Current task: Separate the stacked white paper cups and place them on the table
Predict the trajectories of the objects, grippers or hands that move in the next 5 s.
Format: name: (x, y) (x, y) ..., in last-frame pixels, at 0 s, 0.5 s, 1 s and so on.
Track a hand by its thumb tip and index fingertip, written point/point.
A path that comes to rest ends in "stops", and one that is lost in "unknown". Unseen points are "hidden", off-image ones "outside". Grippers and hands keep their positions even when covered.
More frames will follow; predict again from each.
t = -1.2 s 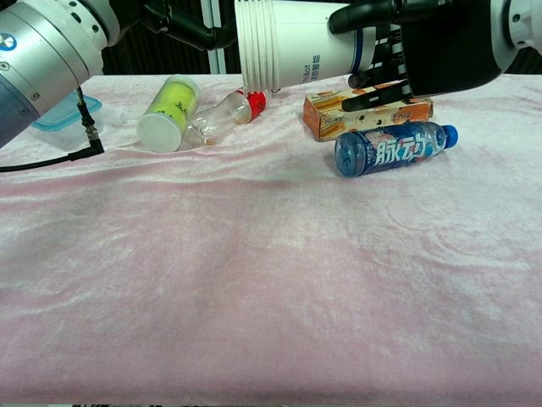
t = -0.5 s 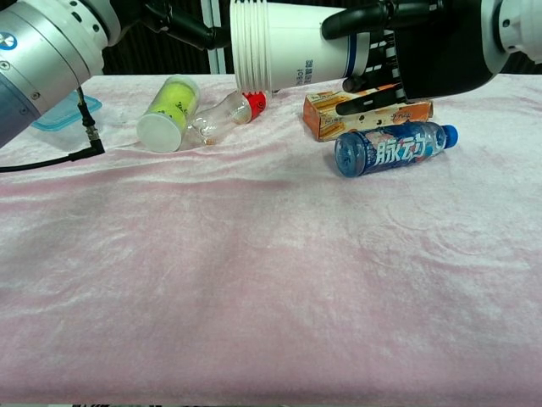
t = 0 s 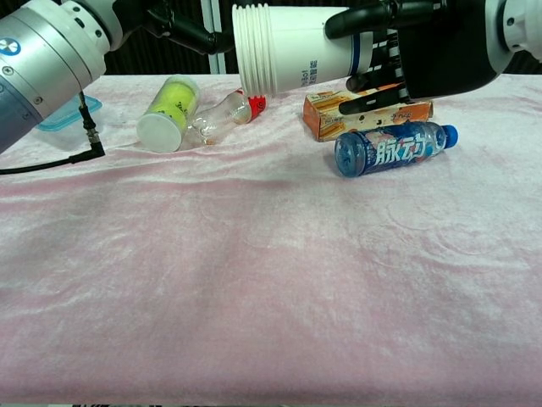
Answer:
stack of white paper cups: (289, 48) (278, 50) (222, 60) (140, 66) (72, 103) (42, 144) (51, 171) (57, 180) (60, 184) stops
stack of white paper cups: (311, 47) (332, 37) (356, 37) (394, 75) (425, 112) (430, 157) (429, 179) (435, 190) (442, 199) (445, 202) (445, 202)
left robot hand: (243, 35)/(246, 10) (228, 34)/(229, 14) (192, 33)/(194, 16) (137, 29)/(139, 17) (70, 67)/(71, 58) (39, 111)/(39, 104) (47, 139)/(47, 131) (50, 147)/(53, 133) (46, 144)/(57, 117) (40, 137)/(58, 97) outside
right robot hand: (327, 30)/(337, 48) (350, 11)/(355, 38) (377, 12)/(376, 34) (413, 62)/(404, 56) (441, 112)/(424, 85) (440, 165)/(420, 129) (439, 188)/(420, 151) (445, 199)/(424, 164) (457, 213)/(425, 163) (468, 224)/(420, 152) outside

